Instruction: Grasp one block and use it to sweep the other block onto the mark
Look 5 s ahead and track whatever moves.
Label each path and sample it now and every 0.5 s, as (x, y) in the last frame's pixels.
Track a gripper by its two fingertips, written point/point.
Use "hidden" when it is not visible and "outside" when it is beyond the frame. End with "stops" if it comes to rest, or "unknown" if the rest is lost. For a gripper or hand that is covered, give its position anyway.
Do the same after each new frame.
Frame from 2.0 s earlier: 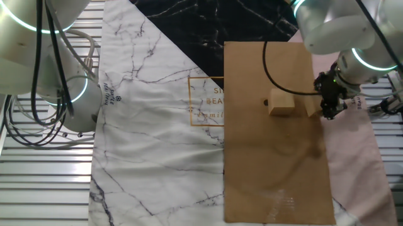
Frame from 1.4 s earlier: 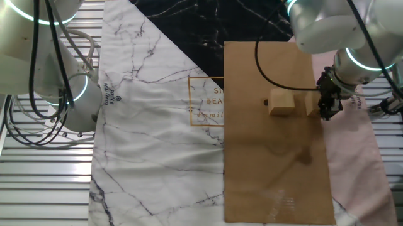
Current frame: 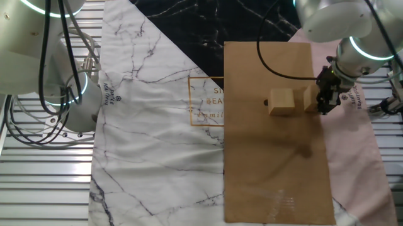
wooden block: (317, 100) (314, 100) (312, 100) (310, 101) (307, 101) (306, 101) (304, 101) (303, 101) (301, 101) stops
gripper: (316, 93)/(317, 110) (312, 95)/(313, 111) (310, 94)/(311, 111) (309, 94)/(310, 111) (305, 95)/(306, 112) (305, 95)/(306, 112) (303, 95)/(304, 112) (300, 95)/(302, 112) (299, 95)/(301, 112) (297, 95)/(299, 112) (295, 95)/(297, 111)

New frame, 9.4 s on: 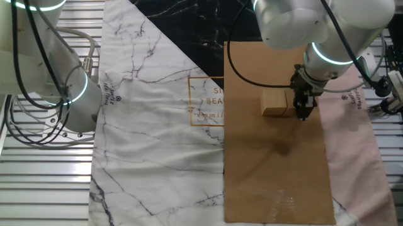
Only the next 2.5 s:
gripper: (292, 96)/(296, 114) (294, 91)/(298, 114) (303, 85)/(308, 108) (309, 85)/(315, 110) (310, 81)/(320, 106) (311, 79)/(321, 104)

